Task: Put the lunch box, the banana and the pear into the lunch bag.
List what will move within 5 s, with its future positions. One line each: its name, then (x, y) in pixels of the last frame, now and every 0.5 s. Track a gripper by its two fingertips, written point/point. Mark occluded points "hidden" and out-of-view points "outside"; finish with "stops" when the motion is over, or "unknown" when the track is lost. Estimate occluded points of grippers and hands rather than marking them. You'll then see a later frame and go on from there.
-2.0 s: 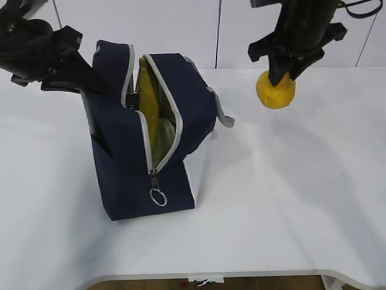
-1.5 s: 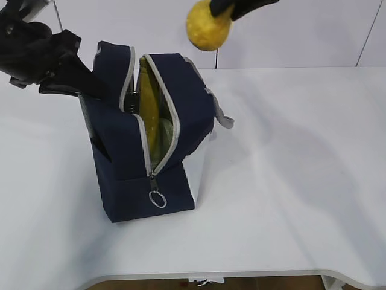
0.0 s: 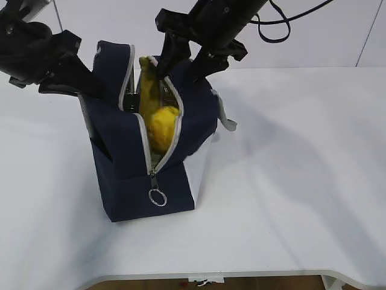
yellow pear: (165, 128) (172, 129) (178, 130) (179, 127) (197, 122) (218, 116) (228, 113) (231, 116) (233, 124) (233, 130) (233, 131)
navy lunch bag: (150, 130) (151, 130) (151, 130) (152, 129) (174, 124) (200, 118) (213, 114) (216, 116) (216, 123) (215, 129) (215, 129)
yellow banana: (149, 101) (150, 102) (150, 103) (149, 102) (169, 99) (195, 96) hidden hidden hidden hidden hidden
robot's left gripper: (99, 93)/(100, 93) (99, 93)/(100, 92) (99, 92)/(100, 92) (101, 90)/(102, 90) (126, 75)/(127, 74) (161, 78)/(162, 78) (177, 66)/(177, 65) (190, 73)/(190, 72) (184, 89)/(195, 77) (165, 103)/(177, 92) (142, 87)/(150, 73)
robot's right gripper: (167, 74)/(190, 80) (197, 58)/(223, 59) (193, 82)/(218, 83) (204, 88)/(208, 88) (230, 66)/(230, 66) (260, 65)/(260, 65) (256, 66)/(256, 66) (242, 68)/(249, 68) (231, 68)/(247, 67) (242, 61)/(258, 59) (237, 20)/(254, 19)

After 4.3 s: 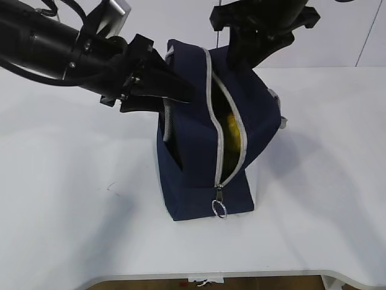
yellow pear: (232, 129) (233, 131) (233, 131) (233, 131) (233, 131) (233, 131) (233, 131) (236, 133) stops
robot's left gripper: (175, 104)/(188, 93) (157, 96)/(167, 83) (112, 101)/(121, 91) (51, 125)/(65, 121) (13, 124)/(30, 122) (12, 124)/(29, 123) stops
robot's right gripper: (236, 66)/(253, 64) (241, 42)/(258, 40) (234, 0)/(250, 1) outside (213, 18)/(229, 18) (258, 43)/(274, 38) (273, 110)/(288, 103) (264, 137)/(278, 130) (272, 135)/(286, 125) (270, 149)/(284, 138) (272, 190)/(284, 178)

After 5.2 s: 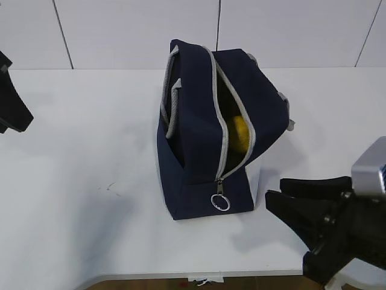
robot's right gripper: (267, 198)/(279, 187) (238, 219)/(249, 209) (232, 214)/(244, 207) (228, 226)/(240, 219) (218, 211)/(232, 203) (211, 211)/(225, 202) (211, 216)/(224, 207) (212, 212)/(222, 205) (214, 210)/(220, 206) (217, 208)/(217, 208) (228, 192)/(228, 192)

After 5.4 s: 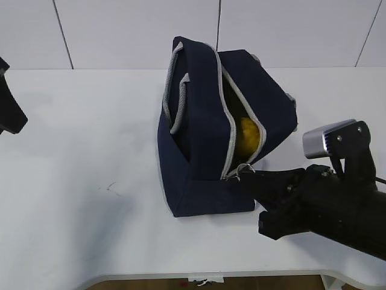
yellow pear: (247, 136) (255, 130) hidden hidden hidden hidden hidden hidden hidden hidden hidden
navy lunch bag: (220, 127) (219, 119) (210, 112) (199, 109) (193, 110) (190, 111) (191, 112) (186, 117) (178, 125) (170, 133) (158, 140)
robot's left gripper: (6, 126)/(21, 126) (6, 126)/(21, 126) (9, 125)/(22, 126) (28, 119)/(39, 120) (91, 108)/(101, 112) (124, 110)/(135, 113) (144, 115)/(154, 117) (133, 134)/(133, 134) (106, 138)/(106, 138) (89, 143)/(89, 143) (74, 145)/(74, 145)
robot's right gripper: (243, 179)/(243, 179) (241, 134)/(241, 134) (225, 78)/(225, 78) (194, 43)/(194, 43) (184, 46)/(184, 46) (182, 46)/(182, 46) (181, 47)/(181, 47) (181, 49)/(181, 49) (196, 31)/(196, 31) (219, 26)/(219, 26) (205, 37)/(205, 37)

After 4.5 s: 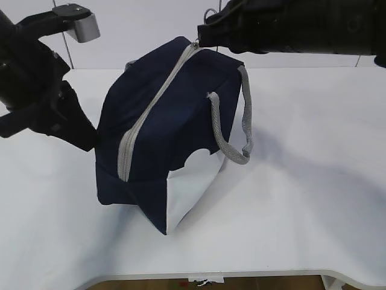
navy lunch bag: (170, 133) (157, 140) (170, 143) (173, 145) (170, 147) (166, 148) (145, 154) (133, 158) (129, 162) (127, 165) (125, 165)
robot's left gripper: (90, 143)/(90, 143) (75, 145)/(75, 145) (61, 141)/(61, 141) (95, 116)/(96, 117) (125, 107)/(138, 113) (123, 124)/(123, 124) (93, 124)/(94, 124) (80, 124)/(80, 124) (72, 103)/(85, 111) (100, 59)/(119, 63) (129, 73)/(148, 75)
robot's right gripper: (219, 26)/(219, 26) (205, 37)/(205, 37) (220, 33)/(220, 33) (216, 34)/(216, 34) (213, 35)/(213, 35) (214, 35)/(214, 35) (221, 45)/(221, 45) (217, 61)/(217, 61) (208, 67)/(208, 67) (200, 71)/(200, 71) (199, 72)/(199, 72)

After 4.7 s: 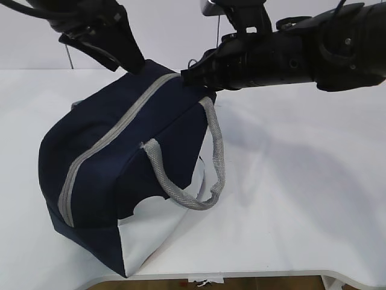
navy lunch bag: (126, 165) (125, 165) (121, 161) (113, 152) (111, 149) (107, 149) (105, 149) (104, 147) (104, 145) (108, 144) (112, 143)
robot's left gripper: (119, 66)/(138, 68) (137, 77)/(148, 79) (137, 82)/(138, 83) (125, 65)/(126, 65) (124, 62)/(124, 63) (121, 61)/(122, 61) (121, 61)/(121, 61) (121, 60)/(121, 61) (119, 60)/(120, 60) (121, 63)/(122, 63) (132, 60)/(133, 61)
robot's right gripper: (199, 72)/(199, 72) (199, 72)/(199, 72) (199, 72)/(199, 72) (216, 69)/(216, 69) (214, 91)/(214, 91) (213, 108)/(213, 108) (211, 109)/(211, 109) (210, 106)/(214, 107) (206, 94)/(222, 99) (210, 82)/(226, 85) (212, 65)/(229, 67)

